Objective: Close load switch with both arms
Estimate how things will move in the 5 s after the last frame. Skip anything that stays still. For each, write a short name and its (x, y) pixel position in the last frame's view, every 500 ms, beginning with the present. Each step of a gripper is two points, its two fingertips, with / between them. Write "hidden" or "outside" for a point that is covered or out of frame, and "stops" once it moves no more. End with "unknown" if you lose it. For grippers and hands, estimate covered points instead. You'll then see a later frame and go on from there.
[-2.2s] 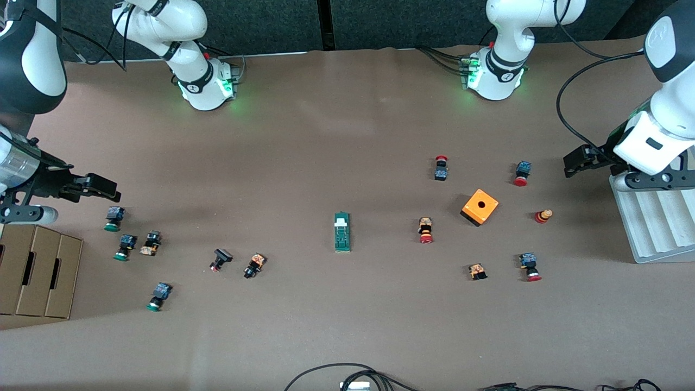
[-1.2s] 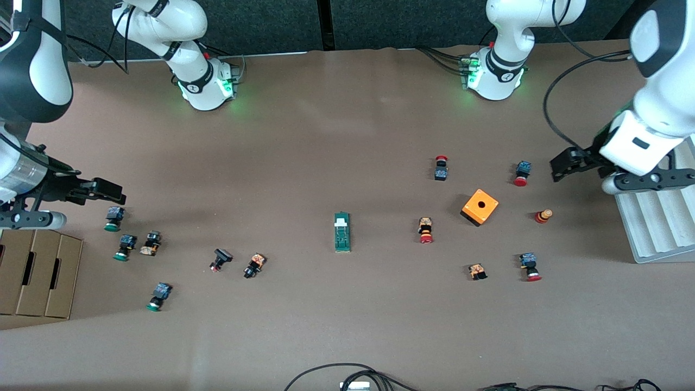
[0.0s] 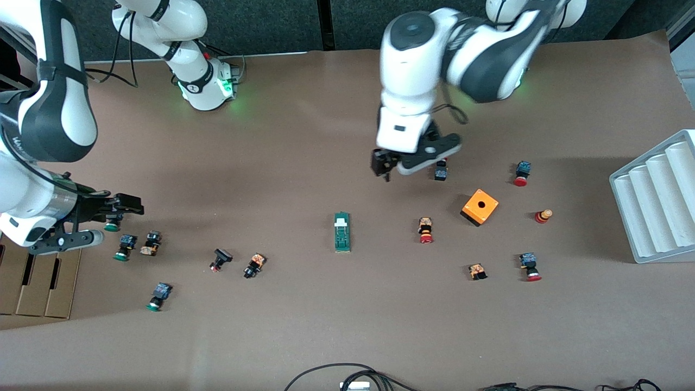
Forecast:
robot's left gripper: (388, 180)/(421, 164) (349, 190)/(378, 175) (336, 204)/(364, 193) (326, 207)/(354, 200) (329, 217)/(356, 213) (333, 221)/(354, 218) stops
robot's right gripper: (106, 218)/(141, 212) (100, 230)/(134, 218) (102, 244)/(132, 219) (113, 256)/(131, 221) (139, 264)/(153, 228) (172, 268)/(181, 232) (206, 274)/(213, 239) (259, 273)/(265, 241) (299, 257)/(303, 226) (313, 256)/(317, 227) (326, 248)/(329, 219)

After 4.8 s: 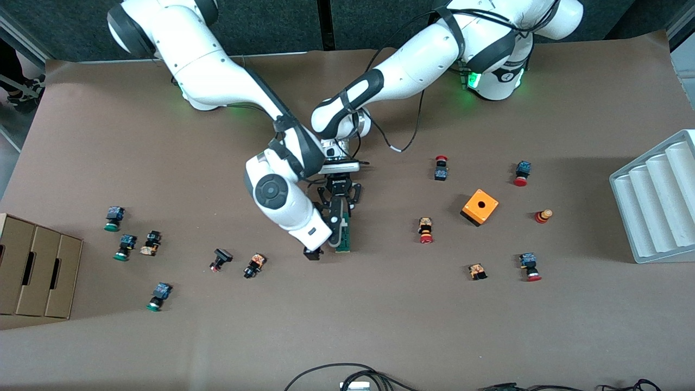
robot's right gripper: (320, 252)/(323, 223) (332, 243)/(335, 215) (338, 241)/(341, 214) (338, 240)/(341, 213) (339, 241)/(342, 214) (341, 241)/(344, 215) (340, 243)/(343, 216) stops

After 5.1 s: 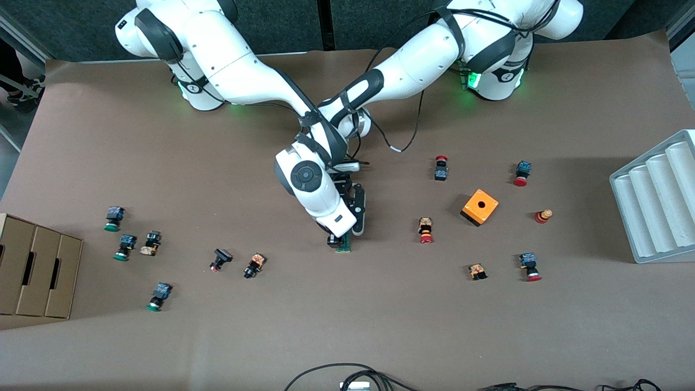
robot's right gripper: (341, 242)/(343, 221) (340, 245)/(342, 224) (338, 247)/(340, 227) (338, 247)/(340, 228) (340, 247)/(342, 229) (341, 249)/(342, 231) (340, 249)/(342, 233) (341, 247)/(342, 236) stops

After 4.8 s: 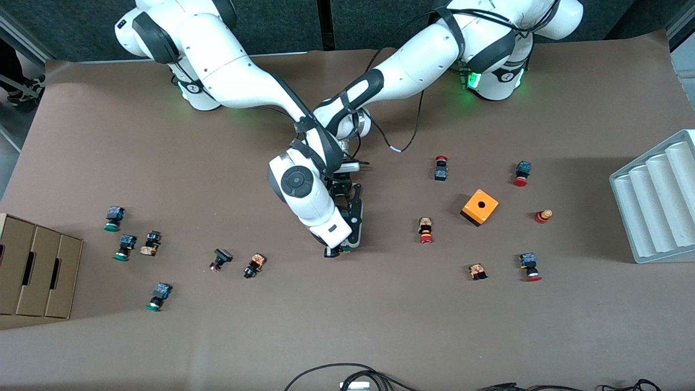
robot's left gripper: (336, 221)/(350, 219) (336, 221)/(350, 219) (336, 221)/(350, 219) (336, 221)/(350, 219) (336, 221)/(350, 219) (336, 221)/(350, 219) (336, 221)/(351, 219) (334, 221)/(353, 219) (330, 220)/(357, 216) (332, 218)/(359, 212) (333, 207)/(359, 204)
robot's right gripper: (340, 251)/(341, 241) (341, 252)/(342, 242) (340, 253)/(341, 243) (341, 255)/(342, 245) (341, 256)/(342, 246) (341, 257)/(342, 247) (340, 258)/(342, 247) (337, 269)/(344, 243) (315, 265)/(333, 234) (258, 245)/(289, 219) (186, 251)/(220, 233)

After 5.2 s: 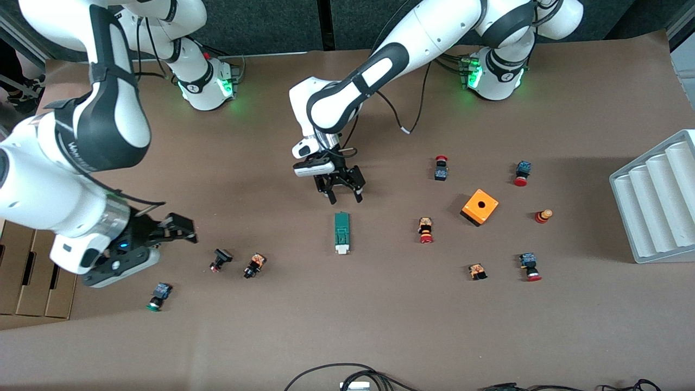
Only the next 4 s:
robot's left gripper: (336, 206)/(361, 204) (354, 205)/(373, 210) (376, 210)/(402, 226) (414, 222)/(449, 238) (516, 200)/(560, 206) (566, 201)/(610, 207) (590, 187)/(635, 187) stops
robot's right gripper: (161, 256)/(196, 240) (93, 251)/(131, 242) (62, 245)/(102, 239) (56, 238)/(95, 237) (56, 220)/(96, 222) (56, 216)/(95, 218) (57, 212)/(96, 214) stops

